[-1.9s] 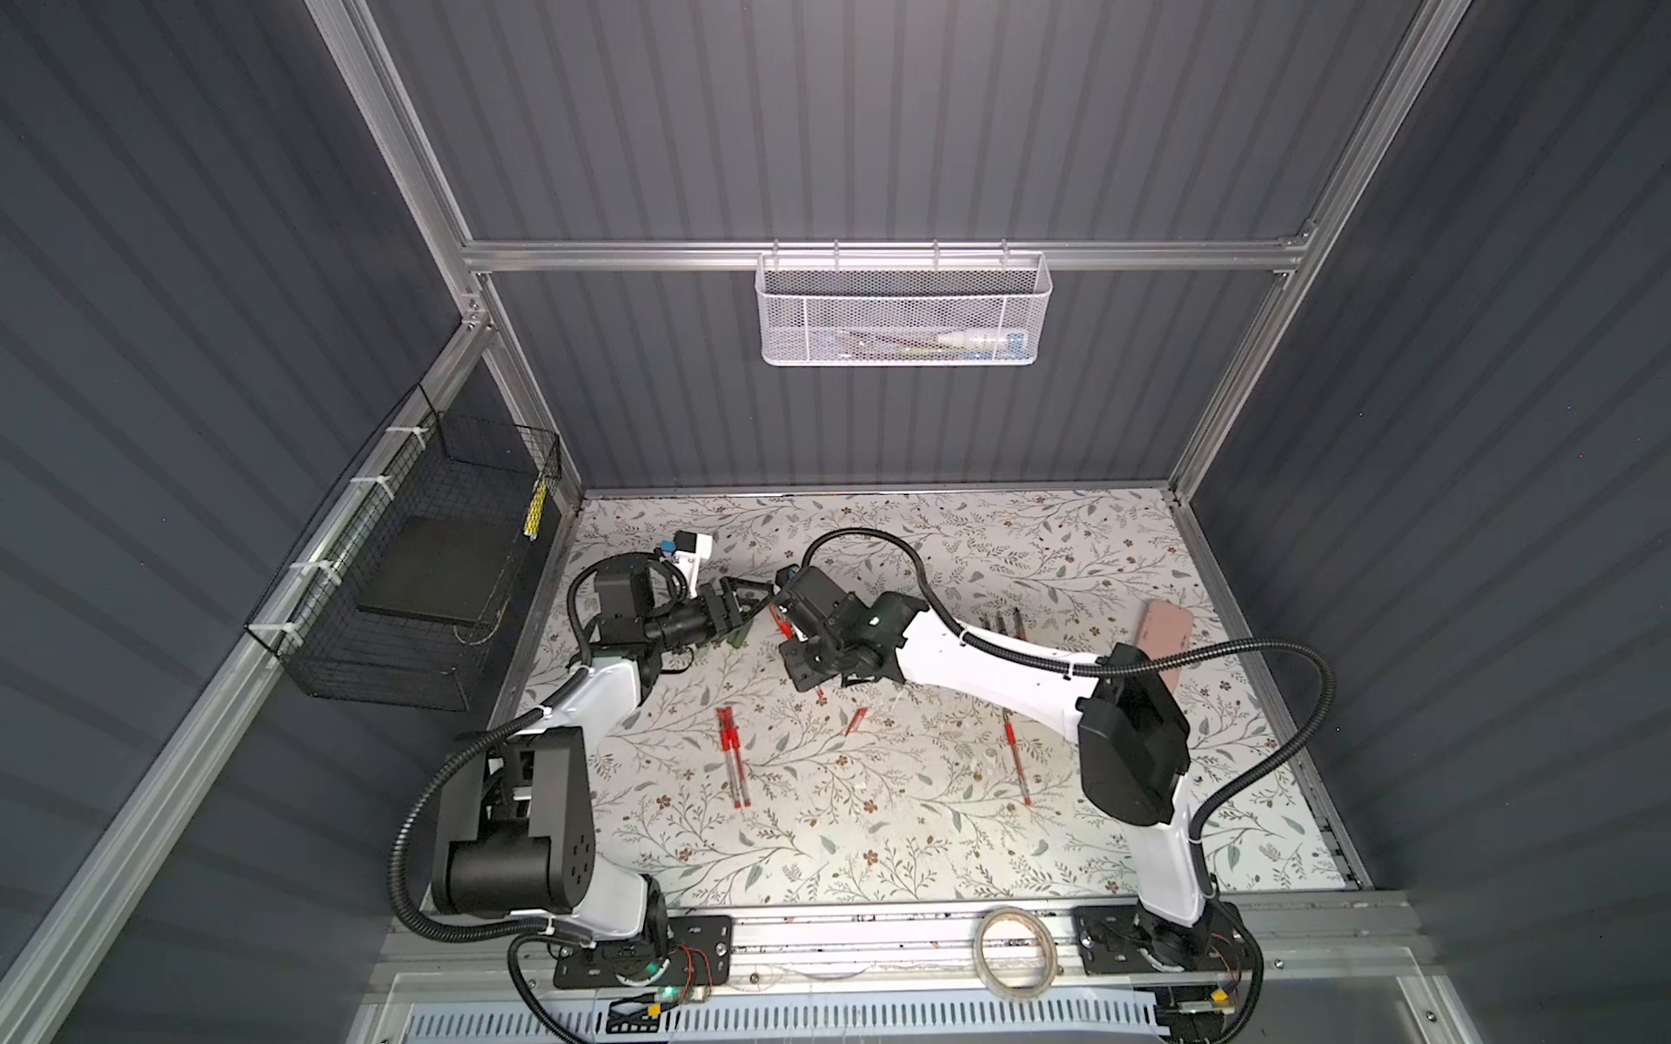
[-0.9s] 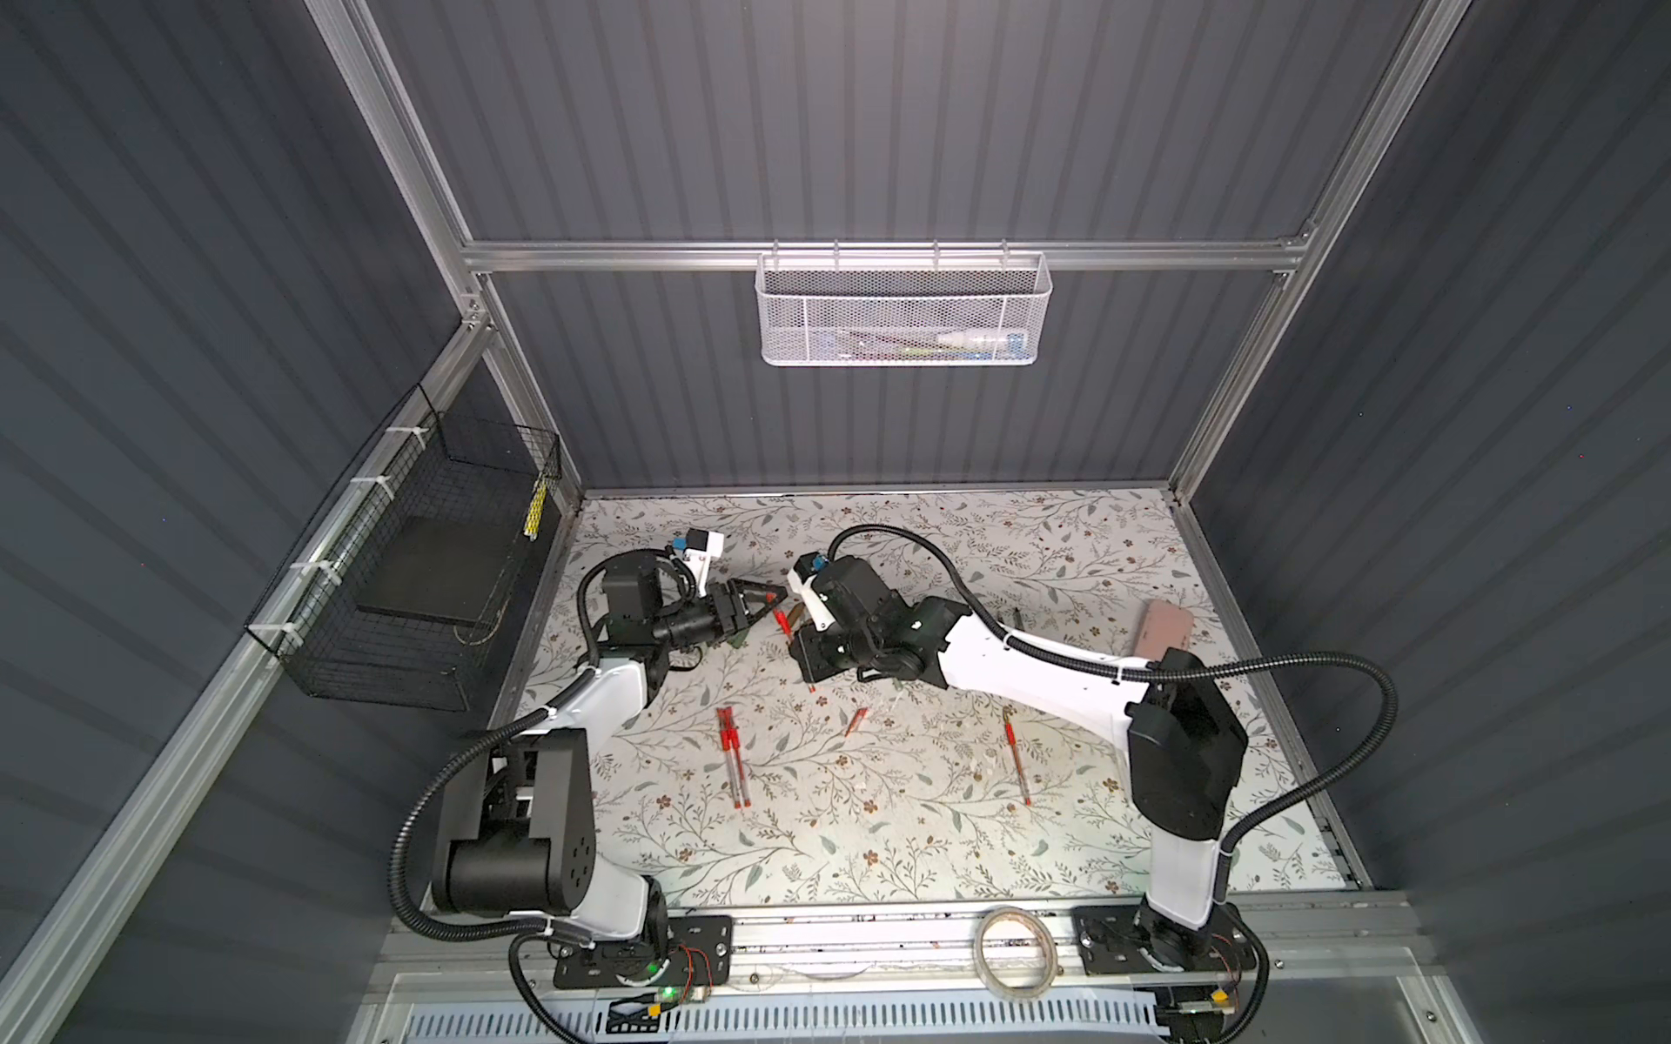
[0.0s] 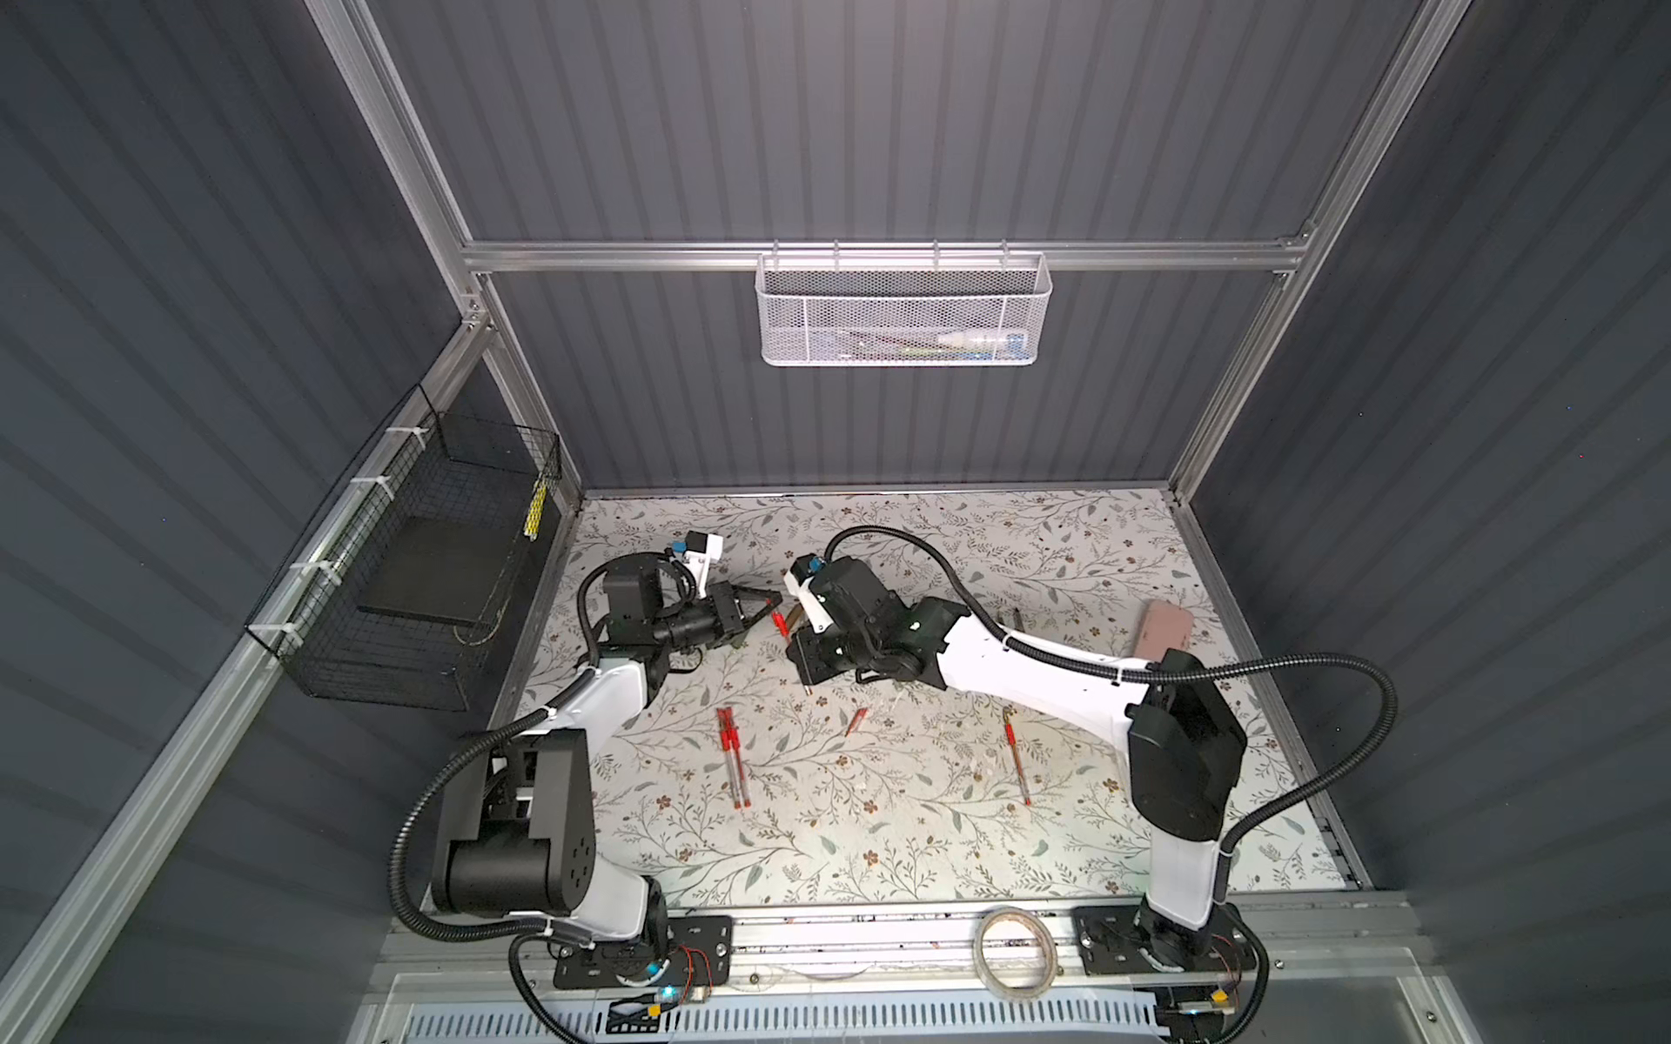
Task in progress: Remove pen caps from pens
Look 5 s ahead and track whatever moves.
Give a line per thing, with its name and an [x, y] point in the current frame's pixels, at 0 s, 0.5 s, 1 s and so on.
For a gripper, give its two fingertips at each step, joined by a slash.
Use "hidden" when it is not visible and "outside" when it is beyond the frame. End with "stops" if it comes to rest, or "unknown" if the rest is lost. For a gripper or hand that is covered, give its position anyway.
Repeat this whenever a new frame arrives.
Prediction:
red pen: [796, 647] [792, 647] [808, 660] [866, 742] [923, 764] [976, 766] [997, 768] stops
red pen cap: [773, 613] [773, 613] [790, 628] [771, 611] [789, 649] [818, 704] [835, 720] [842, 711] [846, 710] hidden hidden
robot's left gripper: [778, 600]/[780, 598] [778, 599]/[780, 597] [786, 607]/[788, 606] [771, 596]/[773, 594] [805, 632]/[808, 631] [838, 712]/[842, 712] [832, 707]/[844, 706] [828, 700]/[850, 699] [803, 680]/[842, 681] [732, 638]/[780, 627] [678, 628]/[726, 607]
robot's right gripper: [787, 650]/[790, 649] [774, 641]/[789, 634] [790, 653]/[793, 652] [858, 753]/[861, 752] [916, 733]/[920, 732] [975, 751]/[979, 751] [990, 757]/[994, 757] [985, 758]/[998, 757] [977, 737]/[998, 736] [866, 713]/[905, 702] [752, 723]/[799, 694]

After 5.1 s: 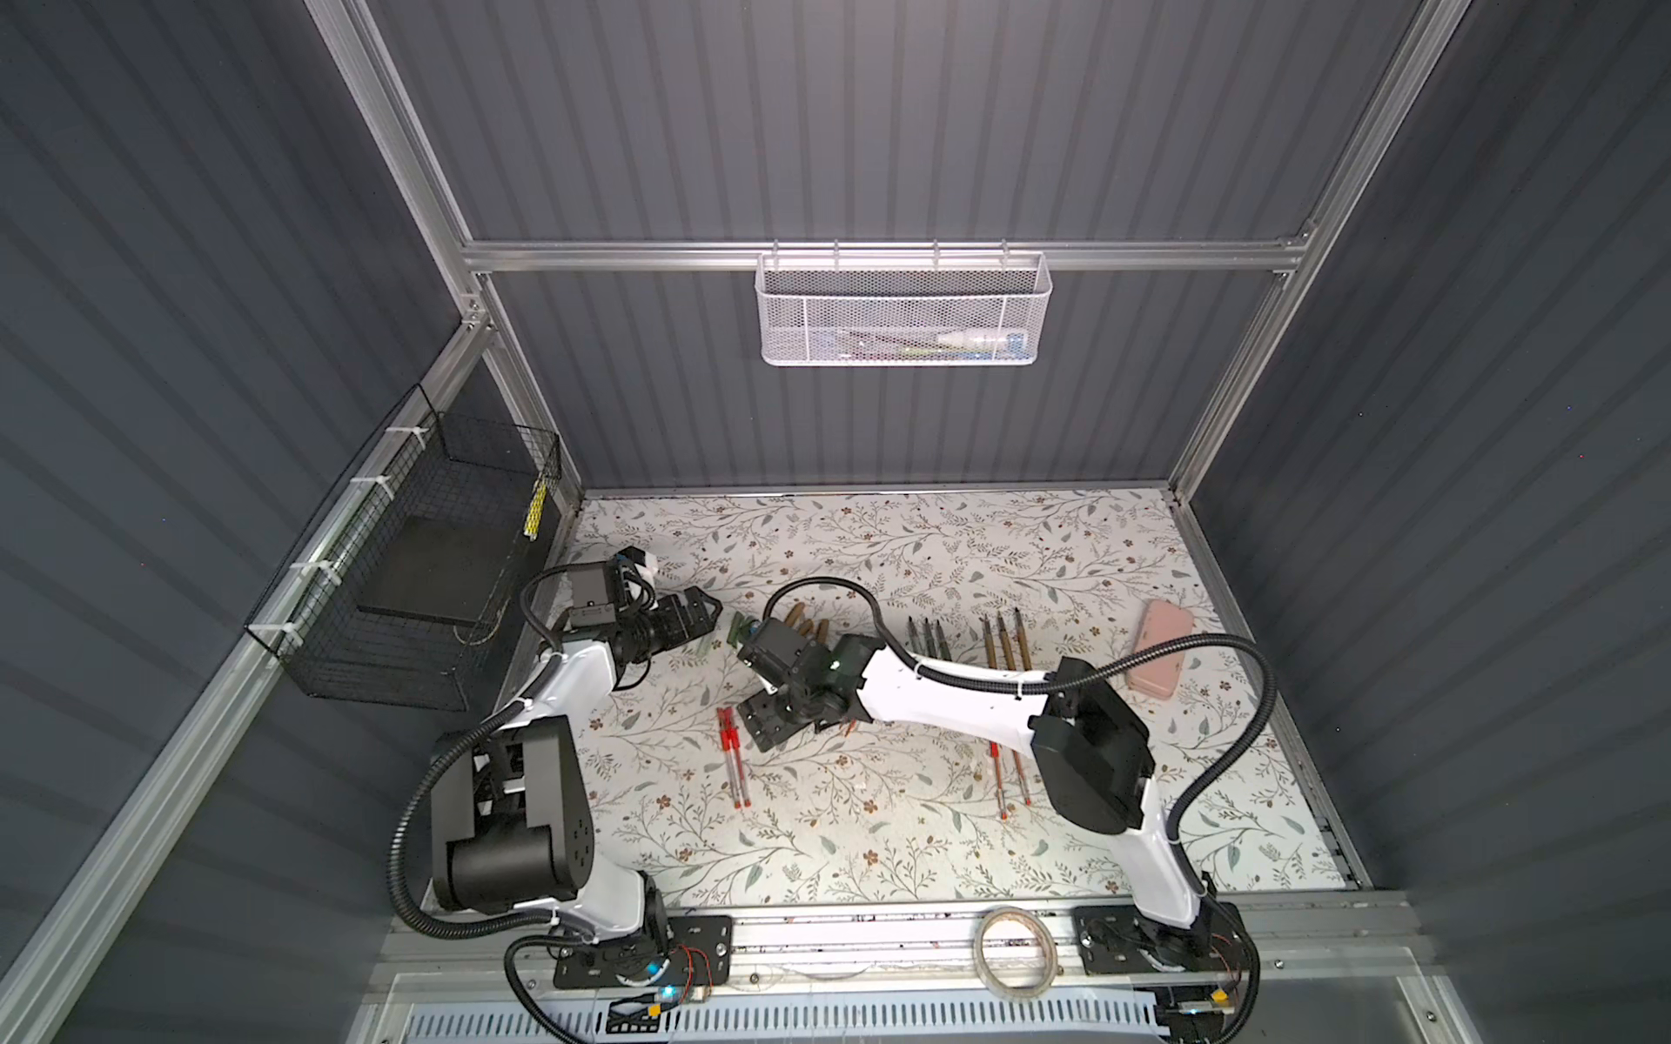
red pen: [739, 757] [739, 757] [745, 754] [762, 749] [760, 749] [770, 741] [790, 735] [804, 681] stops
red pen cap: [731, 720] hidden hidden hidden [741, 718] [747, 715] [762, 709] [784, 649] stops
robot's left gripper: [673, 628]/[721, 607] [669, 629]/[717, 607] [667, 629]/[714, 605] [667, 630]/[714, 606] [667, 631]/[713, 605] [664, 631]/[710, 605] [666, 629]/[711, 603] [698, 628]/[730, 600] [766, 623]/[787, 608] [785, 629]/[797, 621] [791, 626]/[793, 624]
robot's right gripper: [744, 725]/[787, 696] [709, 744]/[744, 714] [730, 747]/[758, 720] [737, 727]/[764, 706] [748, 744]/[768, 727] [761, 743]/[775, 731] [782, 737]/[784, 735] [803, 684]/[806, 683] stops

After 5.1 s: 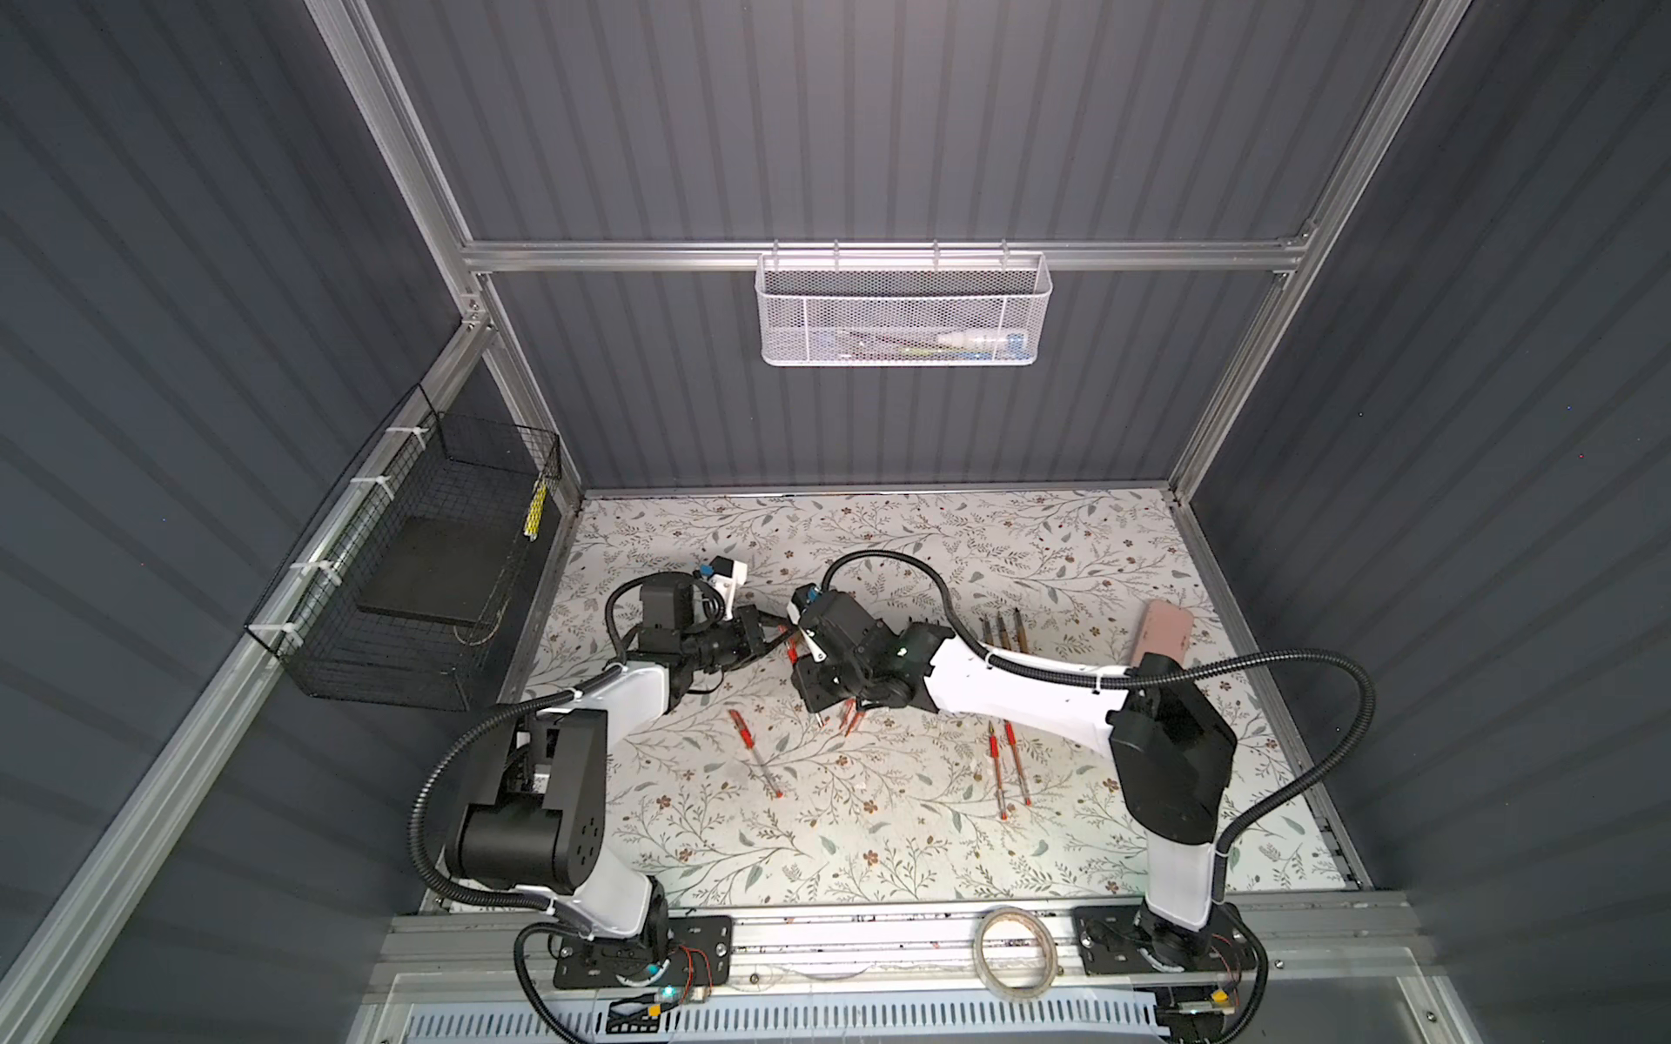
red pen: [804, 671] [799, 663] [799, 668] [867, 765] [924, 760] [977, 783] stops
red pen cap: [791, 639] [786, 634] [789, 637] [778, 641] [794, 659] [820, 710] [821, 708] [822, 706] [822, 705] [822, 705] hidden
robot's left gripper: [792, 627]/[795, 625] [792, 629]/[794, 627] [791, 632]/[794, 630] [771, 621]/[774, 619] [802, 646]/[805, 645] [820, 698]/[825, 697] [815, 693]/[828, 691] [811, 690]/[830, 687] [783, 658]/[820, 653] [702, 627]/[747, 608] [681, 626]/[726, 603]
robot's right gripper: [792, 677]/[808, 670] [780, 672]/[799, 664] [790, 679]/[793, 677] [843, 758]/[846, 756] [912, 743]/[916, 742] [970, 770]/[975, 770] [968, 769]/[973, 769] [966, 763]/[982, 762] [954, 739]/[976, 738] [844, 718]/[880, 705] [753, 745]/[789, 716]

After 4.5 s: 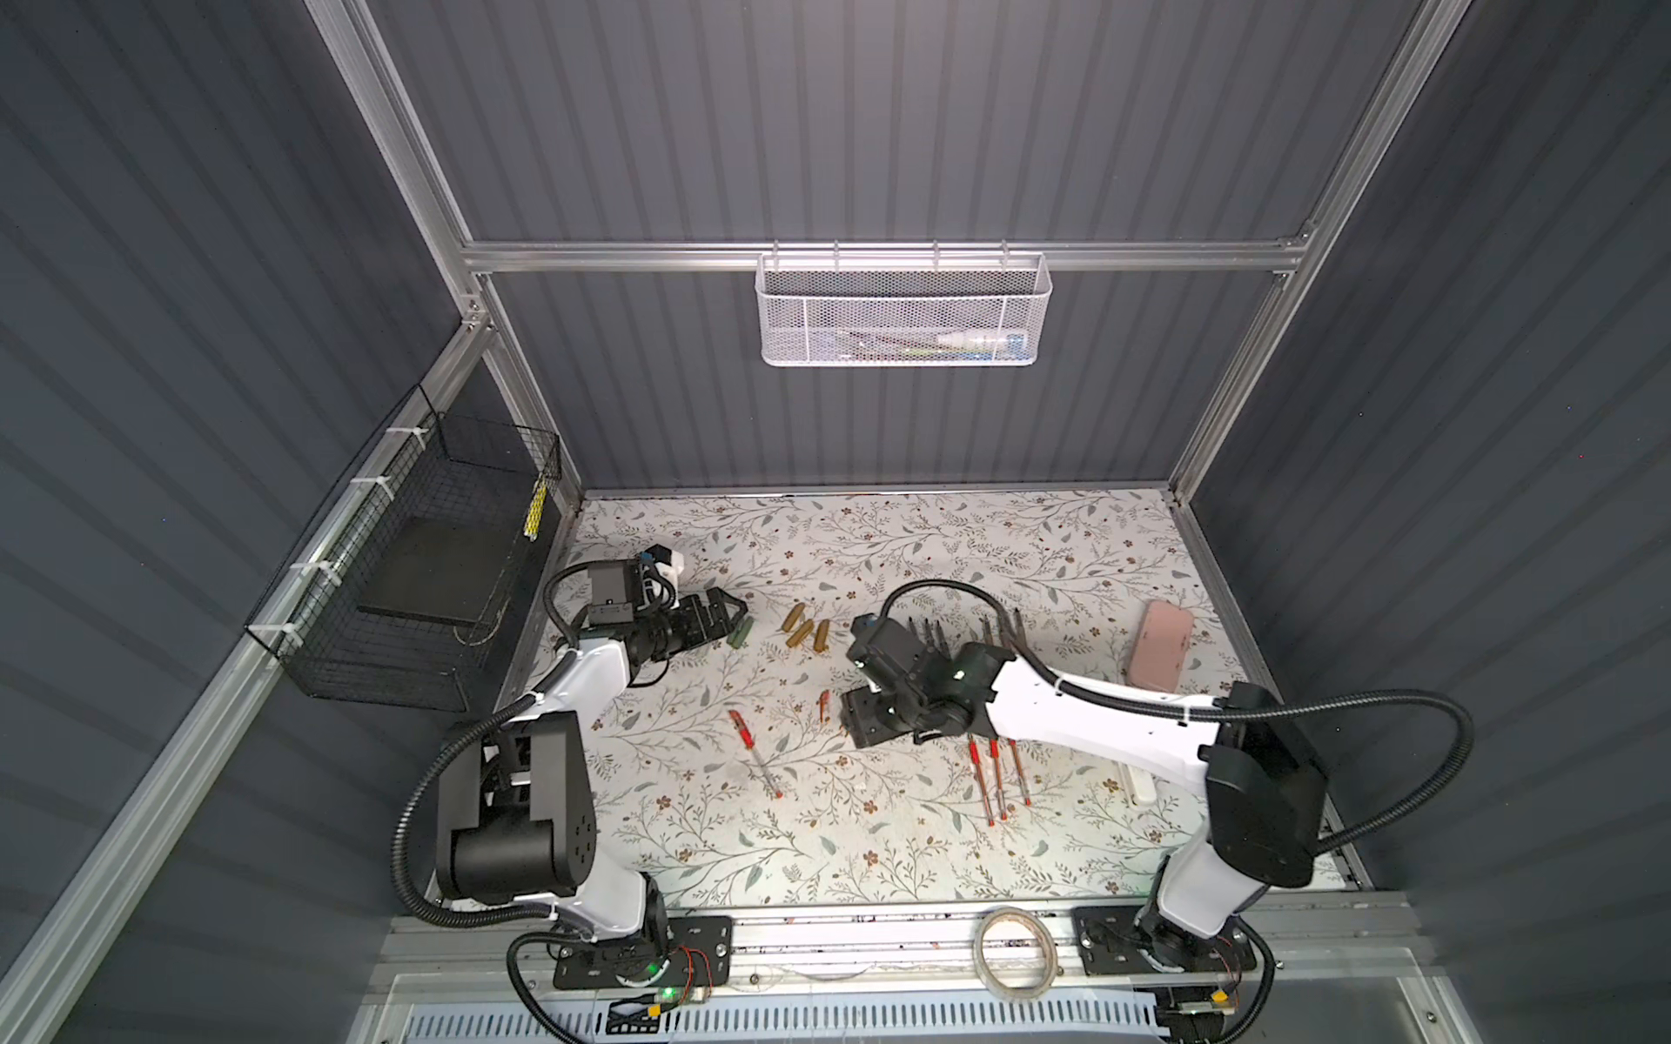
red pen: [755, 752] [755, 752] [755, 752] [760, 755] [768, 760] [778, 747] [802, 692] [812, 673] [809, 668] stops
red pen cap: [736, 720] hidden hidden hidden [736, 733] [748, 719] [779, 658] [793, 636] stops
robot's left gripper: [702, 627]/[747, 608] [681, 626]/[726, 603] [676, 627]/[721, 604] [675, 627]/[720, 604] [674, 627]/[720, 604] [674, 626]/[719, 603] [713, 616]/[742, 596] [779, 618]/[798, 609] [788, 620]/[798, 615] stops
robot's right gripper: [844, 717]/[880, 705] [753, 745]/[789, 716] [736, 761]/[766, 730] [752, 771]/[767, 751] [786, 779]/[788, 776] [798, 779]/[801, 776] [821, 720]/[824, 718] [817, 700]/[820, 698] [811, 693]/[814, 692] [811, 694]/[814, 692] [785, 672]/[810, 661]

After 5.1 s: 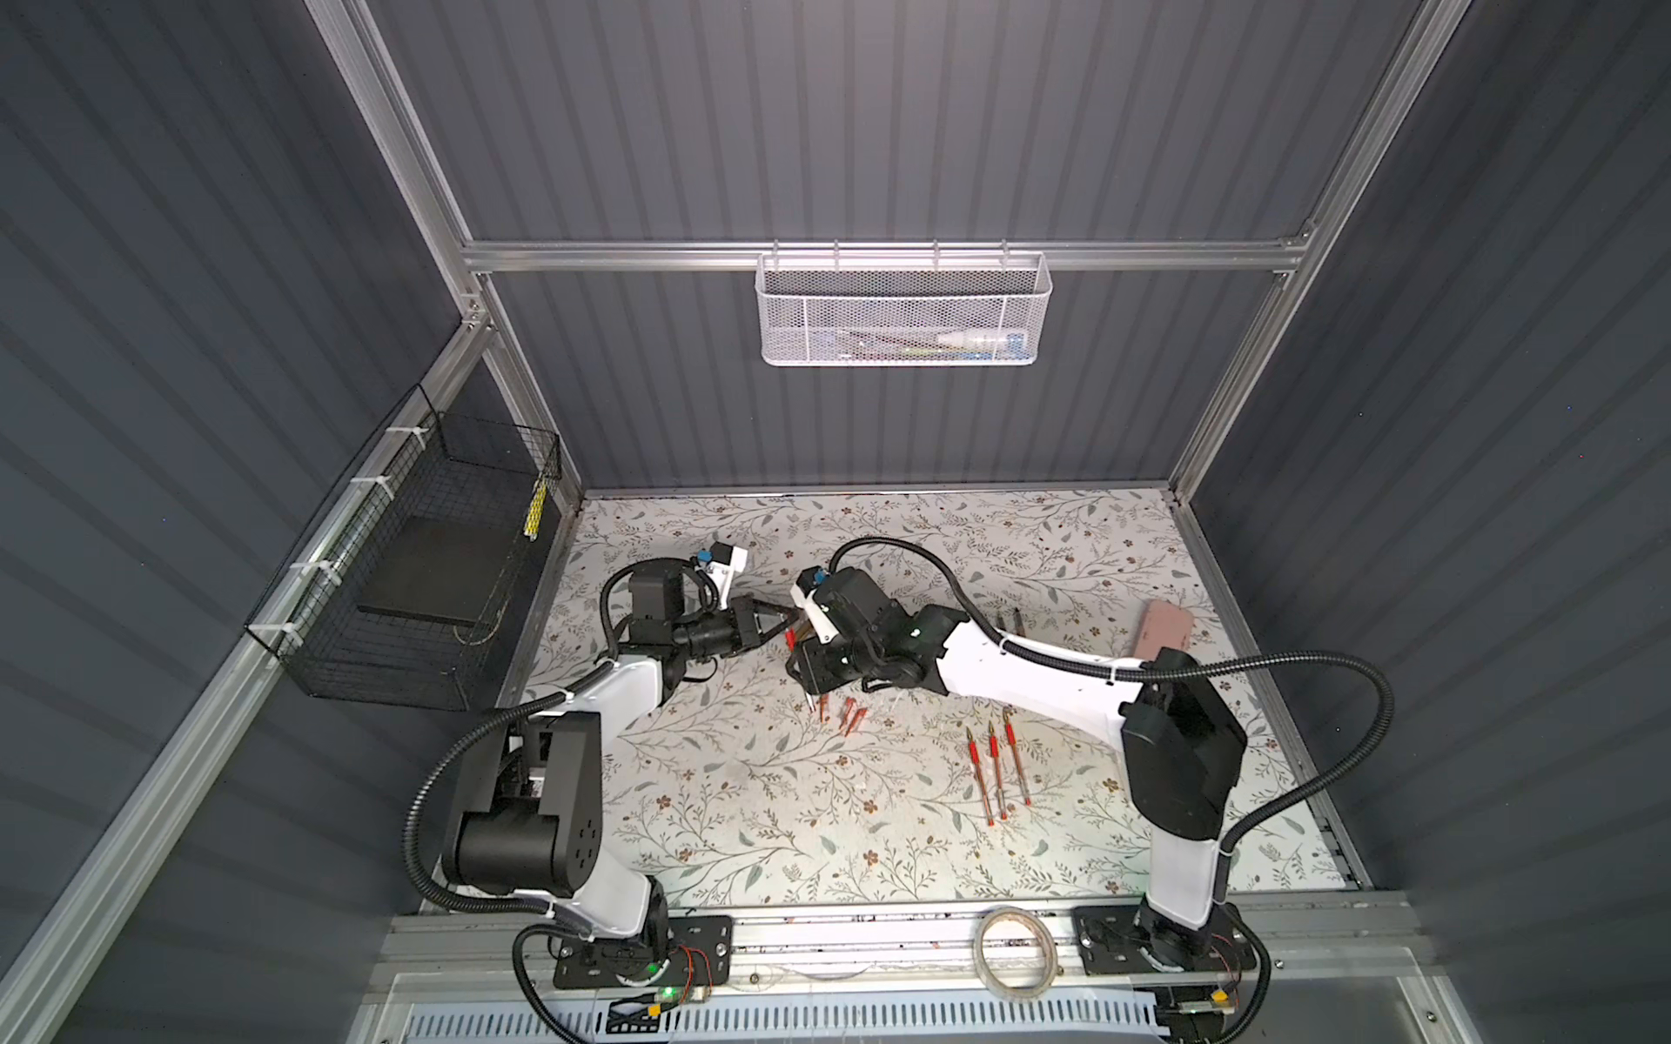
red pen: [799, 663] [814, 689] [857, 731] [903, 761] [939, 778] stops
red pen cap: [791, 626] [793, 633] [783, 636] [787, 665] [801, 702] stops
robot's left gripper: [795, 617]/[798, 615] [795, 616]/[797, 615] [784, 611]/[786, 610] [795, 679]/[799, 677] [805, 690]/[810, 689] [797, 689]/[813, 686] [775, 652]/[814, 652] [701, 637]/[757, 638] [684, 655]/[741, 664] [676, 664]/[735, 673] [648, 629]/[709, 624]
robot's right gripper: [785, 667]/[808, 656] [792, 671]/[795, 670] [855, 760]/[858, 758] [896, 747]/[900, 746] [935, 771]/[939, 771] [939, 770]/[947, 769] [942, 765]/[958, 763] [966, 674]/[1019, 671] [1041, 635]/[1110, 641] [1092, 624]/[1162, 637] [1108, 627]/[1176, 639]

